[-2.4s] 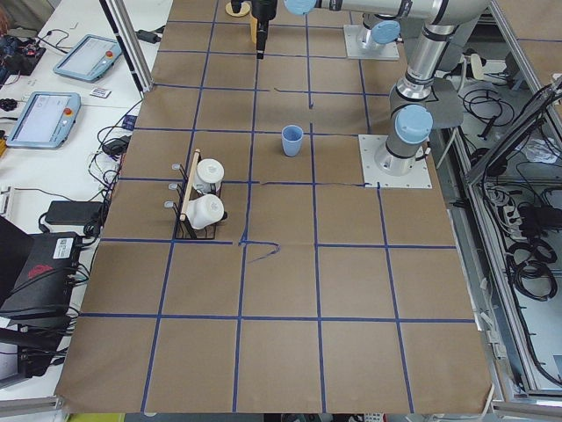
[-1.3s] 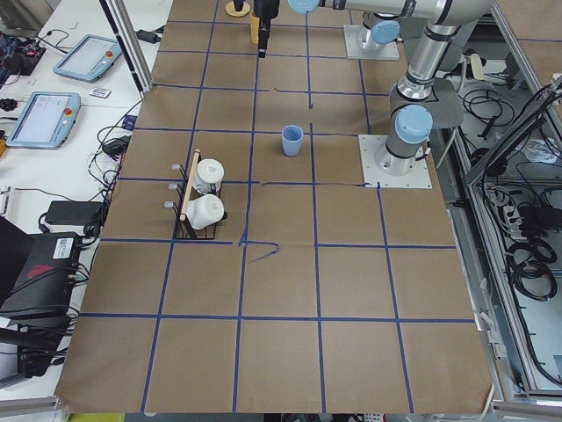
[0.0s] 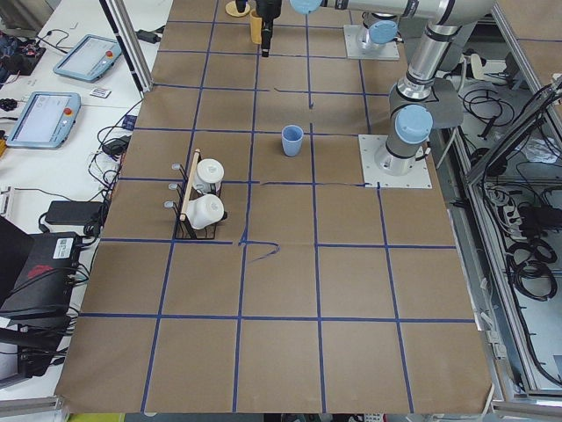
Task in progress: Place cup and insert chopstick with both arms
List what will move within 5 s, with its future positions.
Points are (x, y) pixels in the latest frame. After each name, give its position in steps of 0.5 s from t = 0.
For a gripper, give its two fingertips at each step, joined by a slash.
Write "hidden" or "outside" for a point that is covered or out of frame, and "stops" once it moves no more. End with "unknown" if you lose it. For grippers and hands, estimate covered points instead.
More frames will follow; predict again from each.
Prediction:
light blue cup: (292, 141) (292, 141) (292, 141) (292, 141) (288, 136) (275, 120) (261, 105) (242, 87) (228, 76) (222, 76) (217, 75)
right gripper: (265, 57)/(266, 54) (278, 87)/(278, 83) (291, 117)/(289, 112) (296, 130)/(294, 125) (292, 129)/(292, 124) (278, 111)/(279, 106) (263, 93)/(266, 89) (242, 75)/(245, 72) (228, 64)/(232, 61) (225, 64)/(229, 61) (223, 64)/(226, 61)

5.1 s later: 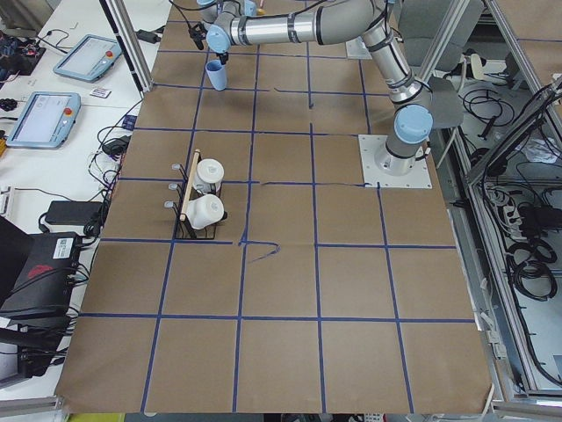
pink chopstick: hidden hidden hidden hidden (223, 30) (221, 45) (223, 55) (224, 62) stops
right gripper: (222, 64)/(226, 61) (217, 59)/(219, 56) (212, 55)/(214, 51) (232, 56)/(234, 53) (248, 59)/(249, 55) (254, 65)/(255, 60) (257, 66)/(258, 62) (260, 66)/(261, 63) (262, 67)/(263, 64) stops
left gripper: outside outside outside outside (224, 13)/(226, 11) (224, 26)/(226, 24) (225, 35)/(227, 33) (226, 42)/(227, 40) outside outside outside

